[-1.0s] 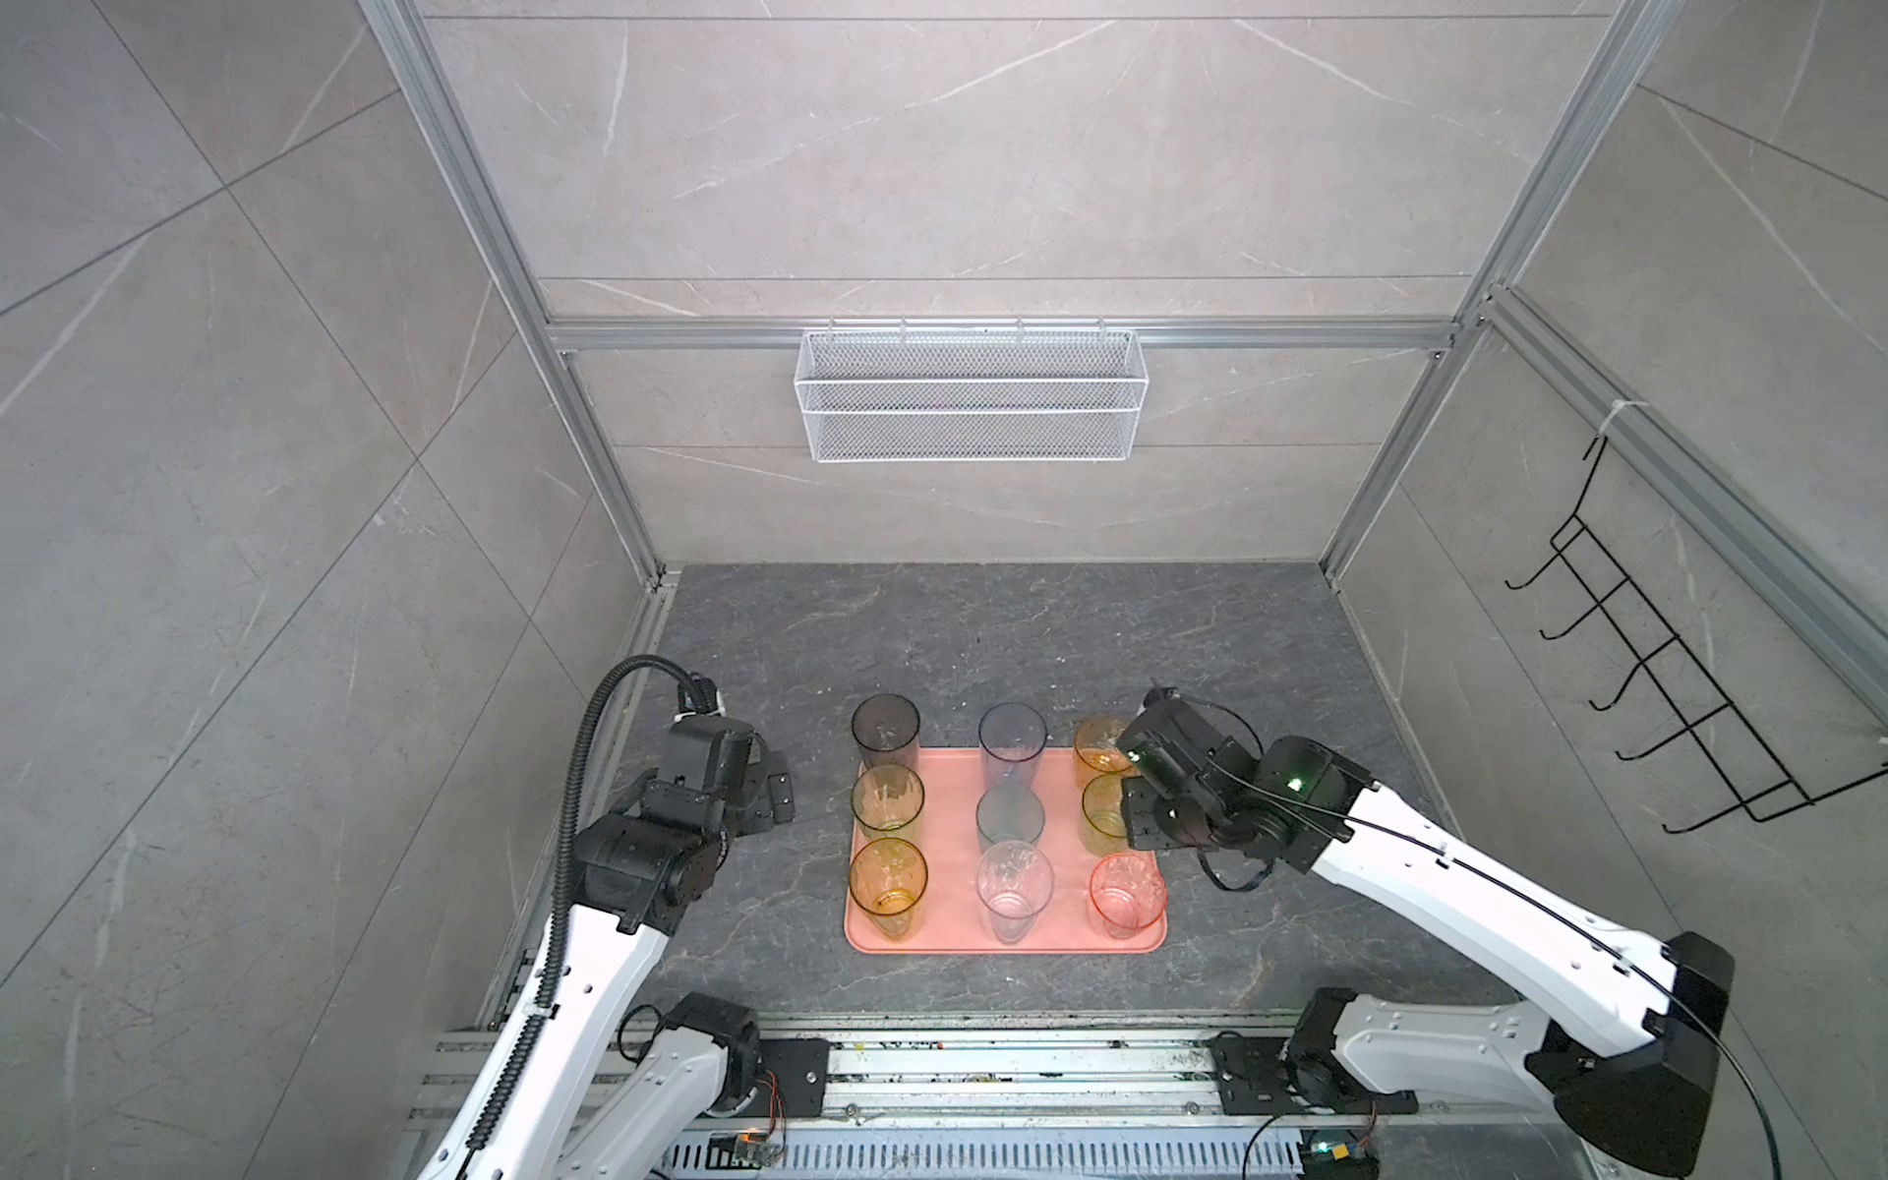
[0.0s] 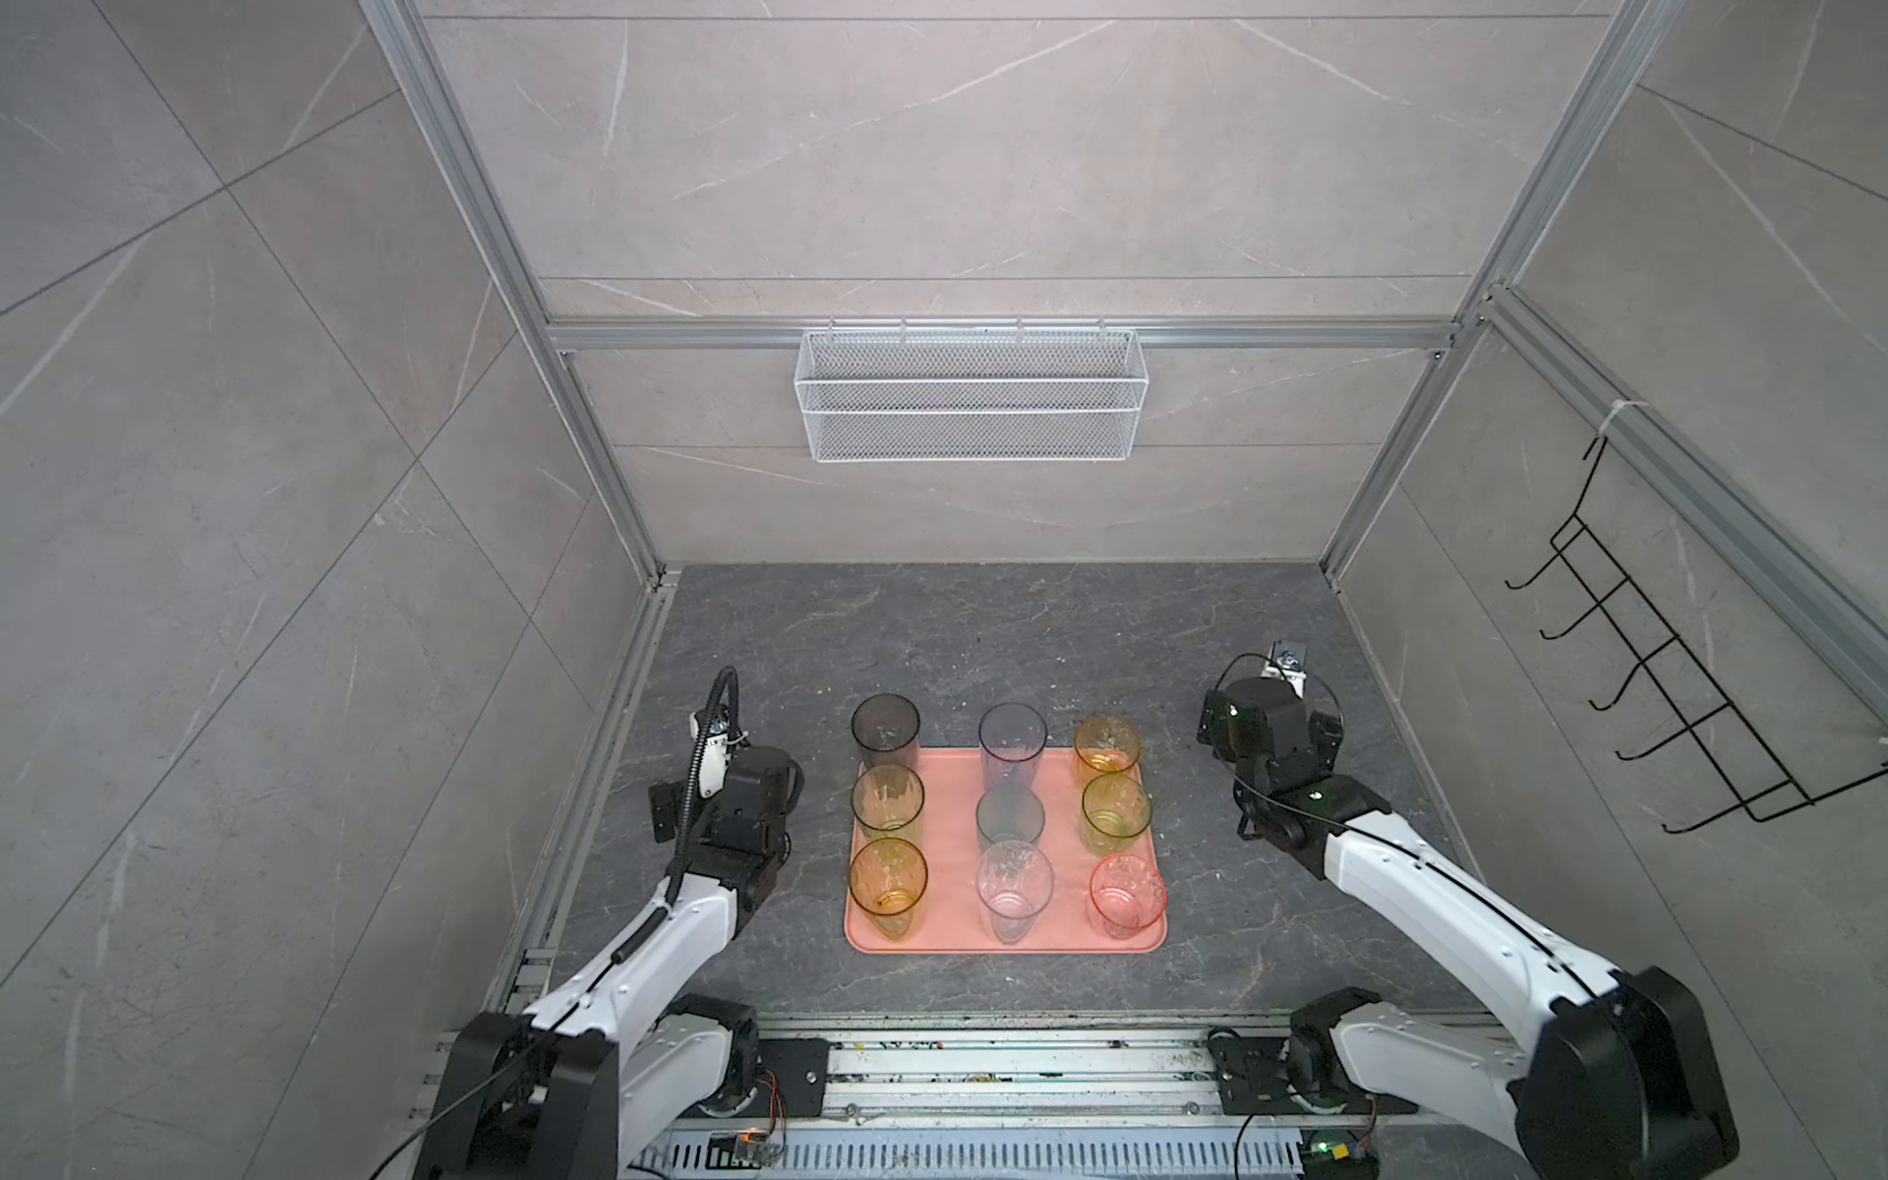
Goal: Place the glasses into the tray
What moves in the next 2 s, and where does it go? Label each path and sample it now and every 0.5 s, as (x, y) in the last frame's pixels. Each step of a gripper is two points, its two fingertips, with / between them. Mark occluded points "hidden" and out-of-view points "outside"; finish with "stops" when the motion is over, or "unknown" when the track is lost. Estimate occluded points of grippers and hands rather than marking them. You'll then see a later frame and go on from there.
robot's left gripper: (659, 784)/(737, 759) (675, 762)/(749, 741) (693, 752)/(766, 735) stops
robot's right gripper: (1225, 694)/(1308, 712) (1227, 690)/(1305, 704) (1208, 681)/(1285, 689) (1201, 702)/(1278, 707) (1180, 729)/(1252, 727)

